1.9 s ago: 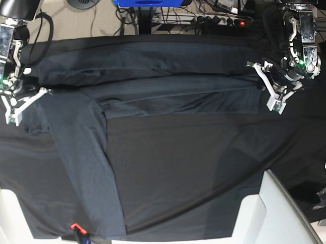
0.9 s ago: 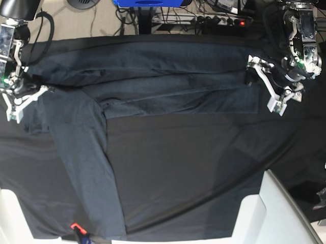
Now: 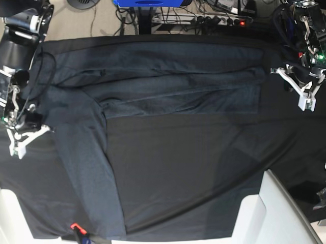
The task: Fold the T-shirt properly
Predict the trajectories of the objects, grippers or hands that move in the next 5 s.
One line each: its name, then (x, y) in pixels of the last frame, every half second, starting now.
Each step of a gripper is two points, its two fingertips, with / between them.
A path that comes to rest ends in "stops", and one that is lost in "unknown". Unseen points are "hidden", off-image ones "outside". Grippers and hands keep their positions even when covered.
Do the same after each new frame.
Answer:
dark navy long-sleeved T-shirt: (126, 103) (126, 103) (126, 103) (126, 103) (126, 103) (126, 103) (129, 99) (131, 94) (131, 92) stops
robot's left gripper: (287, 90)/(287, 90) (284, 87)/(284, 87) (284, 87)/(284, 87) (286, 78)/(286, 78) (284, 78)/(284, 78) (283, 78)/(283, 78) (284, 81)/(284, 81) (284, 81)/(284, 81) (287, 82)/(286, 82) (287, 82)/(287, 82) (286, 63)/(286, 63)
robot's right gripper: (38, 134)/(38, 134) (27, 130)/(27, 130) (57, 167)/(44, 163) (62, 169)/(44, 162) (67, 160)/(52, 155) (61, 163)/(61, 162) (73, 149)/(72, 149) (77, 108)/(77, 108) (86, 77)/(86, 77) (93, 81)/(80, 80) (79, 165)/(66, 162)

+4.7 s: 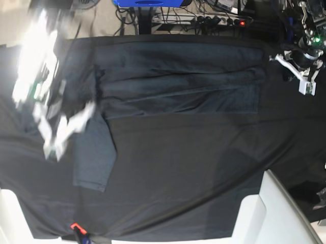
dark navy long-sleeved T-shirt: (131, 91) (131, 91) (131, 91) (131, 91) (133, 88) (137, 84) stops
robot's left gripper: (287, 80)/(287, 80) (283, 54)/(283, 54) (273, 53)/(273, 53) (273, 53)/(273, 53) (279, 54)/(279, 54) (280, 57)/(280, 57) (280, 57)/(280, 57) (282, 58)/(282, 58) (284, 64)/(284, 64) (286, 66)/(286, 66) (286, 66)/(286, 66)
robot's right gripper: (85, 128)/(71, 126) (75, 157)/(64, 154) (84, 158)/(73, 154) (78, 153)/(75, 153) (107, 146)/(107, 146) (153, 102)/(153, 102) (185, 89)/(185, 89) (184, 84)/(183, 84) (186, 76)/(186, 76) (184, 75)/(184, 75) (188, 71)/(188, 71)

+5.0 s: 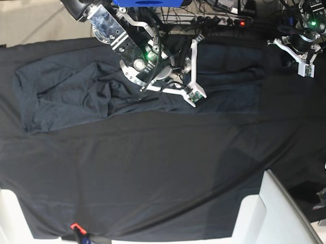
dark navy long-sleeved T-shirt: (137, 83) (137, 83) (137, 83) (137, 83) (136, 83) (152, 83) (147, 83) (137, 84) (127, 84) (123, 84) (122, 84)
robot's left gripper: (286, 66)/(286, 66) (286, 66)/(286, 66) (312, 68)/(294, 71) (272, 80)/(252, 83) (251, 83)/(244, 84) (272, 93)/(271, 93) (257, 97)/(255, 97) (196, 89)/(194, 88) (161, 96)/(159, 95) (149, 93)/(147, 92) (144, 89)/(142, 88)
robot's right gripper: (188, 71)/(188, 71) (189, 63)/(180, 71) (142, 78)/(132, 82) (140, 70)/(130, 73) (140, 68)/(130, 72) (140, 68)/(130, 72) (140, 69)/(129, 72) (108, 80)/(98, 81) (88, 83)/(78, 83) (85, 83)/(75, 83) (85, 83)/(75, 83)

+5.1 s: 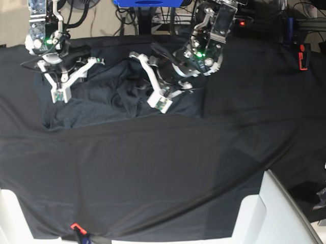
robot's left gripper: (140, 89)/(138, 88) (128, 94)/(117, 86) (119, 101)/(109, 91) (160, 94)/(160, 94) (158, 85)/(158, 84) (141, 107)/(141, 106) (125, 126)/(125, 126) (240, 102)/(240, 102) (279, 71)/(279, 71) (277, 70)/(276, 70) (276, 66)/(276, 66)
robot's right gripper: (85, 82)/(75, 81) (86, 80)/(76, 80) (85, 80)/(75, 80) (86, 83)/(76, 83) (86, 83)/(76, 83) (86, 80)/(76, 80) (92, 77)/(82, 78) (143, 56)/(132, 61) (153, 49)/(135, 57) (153, 56)/(138, 62) (142, 59)/(141, 59)

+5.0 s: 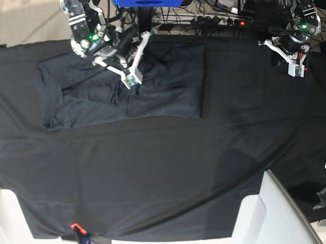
dark navy long-sleeved T-shirt: (121, 84) (121, 84) (121, 84) (121, 84) (121, 84) (121, 84) (123, 84) (126, 84) (128, 84) (130, 84) (133, 83)
robot's right gripper: (142, 59)/(141, 59) (124, 62)/(123, 63) (121, 58)/(120, 58) (127, 58)/(111, 62) (41, 113)/(21, 113) (44, 106)/(28, 99) (64, 100)/(48, 94) (79, 94)/(62, 91) (79, 90)/(68, 88) (80, 92)/(77, 91) (78, 86)/(76, 86)

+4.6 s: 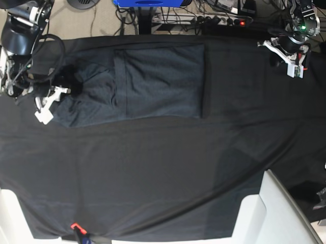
dark navy long-sleeved T-shirt: (130, 84) (133, 83) (153, 81) (159, 81) (163, 80) stops
robot's right gripper: (79, 92)/(78, 92) (80, 87)/(78, 87) (135, 88)/(133, 88) (158, 95)/(156, 96) (174, 91)/(172, 92) (168, 92)/(166, 92) (187, 83)/(173, 88) (201, 75)/(188, 84) (208, 85)/(194, 94) (141, 102)/(141, 102) (149, 100)/(148, 100)

